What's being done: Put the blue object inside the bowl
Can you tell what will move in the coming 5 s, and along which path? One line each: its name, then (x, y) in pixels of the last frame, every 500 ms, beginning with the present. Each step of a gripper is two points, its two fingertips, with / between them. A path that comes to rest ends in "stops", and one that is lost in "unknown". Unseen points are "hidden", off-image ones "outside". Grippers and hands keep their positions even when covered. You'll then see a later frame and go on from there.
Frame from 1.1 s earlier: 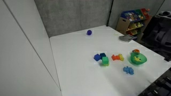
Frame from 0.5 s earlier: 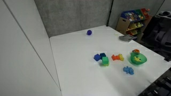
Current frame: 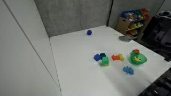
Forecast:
blue toy elephant: (129, 70) (129, 70) (129, 70) (129, 70) (129, 70) (129, 70) (129, 70) (129, 70) (128, 70) (128, 69) (130, 62)
gripper: outside (170, 43)/(160, 47) (152, 47)/(146, 51) (146, 50)/(141, 54) (146, 52)/(140, 56) (139, 57)/(135, 61) (134, 62)/(131, 66) (131, 65)/(128, 69) (128, 67)/(126, 71) (127, 67)/(126, 69) (127, 59)/(126, 61)

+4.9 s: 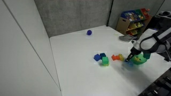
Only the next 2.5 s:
blue toy elephant: (129, 63) (134, 54) (136, 53) stops
gripper: (127, 60)/(126, 62) (132, 52)/(130, 53) (140, 46)/(137, 47) (145, 44)/(139, 45) (146, 42)/(140, 43) (150, 42)/(143, 43)

